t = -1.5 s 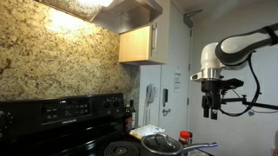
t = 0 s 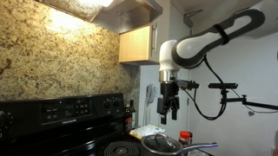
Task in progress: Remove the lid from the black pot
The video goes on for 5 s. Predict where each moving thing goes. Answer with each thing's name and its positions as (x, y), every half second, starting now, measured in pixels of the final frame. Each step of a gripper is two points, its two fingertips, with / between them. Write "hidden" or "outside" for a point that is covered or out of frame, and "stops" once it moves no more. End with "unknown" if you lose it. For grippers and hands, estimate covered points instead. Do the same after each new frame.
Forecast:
glass pot lid: (162, 144) (162, 144) (162, 144) (162, 144) (161, 143) (157, 139) (154, 147) (155, 146) hidden hidden hidden
gripper: (174, 120)/(164, 124) (169, 128)/(158, 134) (168, 132)/(160, 137) (165, 135)/(163, 137) (164, 134)/(162, 135) (159, 125)/(158, 127) (156, 139)/(156, 142) (157, 138)/(157, 140) (143, 131)/(144, 133) outside outside

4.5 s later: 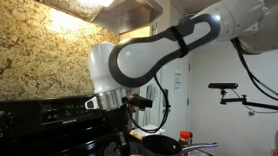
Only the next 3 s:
gripper: outside outside outside outside outside (134, 125)/(135, 138) (157, 120)/(154, 127)

